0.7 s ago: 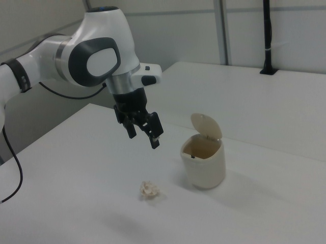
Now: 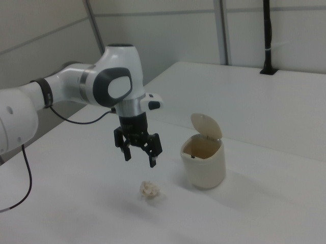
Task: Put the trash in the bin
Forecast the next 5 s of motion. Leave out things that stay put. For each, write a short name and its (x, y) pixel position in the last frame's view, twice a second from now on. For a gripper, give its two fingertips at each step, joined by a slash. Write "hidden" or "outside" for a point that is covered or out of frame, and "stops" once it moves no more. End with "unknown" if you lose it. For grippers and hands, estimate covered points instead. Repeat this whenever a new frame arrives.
crumpled white paper ball: (149, 190) (149, 190) (148, 190) (153, 182) (164, 162) (175, 142) hidden hidden hidden hidden hidden
gripper: (153, 166)/(130, 160) (152, 180)/(130, 177) (151, 186)/(138, 184) (148, 186)/(146, 186) (154, 163)/(153, 163) (171, 139)/(170, 138) (193, 129)/(191, 128) (201, 128)/(188, 124) (186, 141)/(165, 134) (156, 142)/(135, 134) (145, 143)/(124, 135)

